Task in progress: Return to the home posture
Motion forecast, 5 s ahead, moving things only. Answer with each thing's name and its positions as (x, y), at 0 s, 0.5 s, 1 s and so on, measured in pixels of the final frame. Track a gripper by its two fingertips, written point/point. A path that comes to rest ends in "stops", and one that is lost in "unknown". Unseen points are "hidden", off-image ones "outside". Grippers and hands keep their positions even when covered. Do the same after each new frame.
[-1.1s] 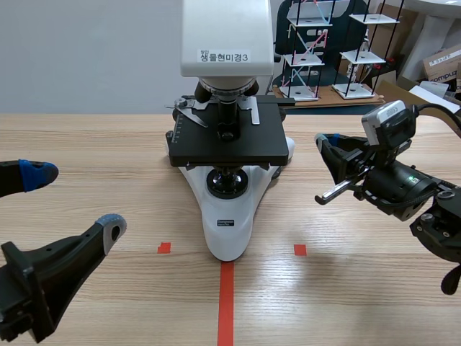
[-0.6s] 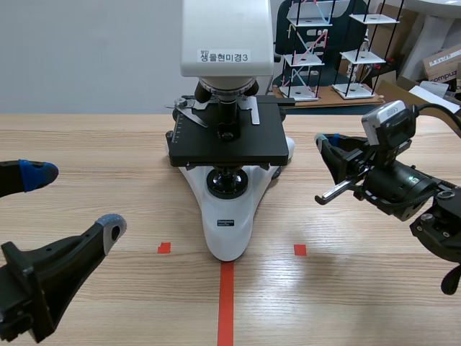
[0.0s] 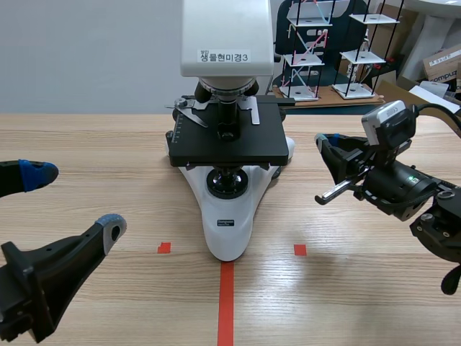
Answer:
right gripper: (318, 137)/(321, 136) (318, 137)/(321, 136) (318, 137)/(321, 136) (318, 136)/(321, 136) (335, 174)/(363, 159) (357, 210)/(416, 171) (355, 212)/(419, 169) (350, 217)/(422, 167) (350, 216)/(422, 166) stops

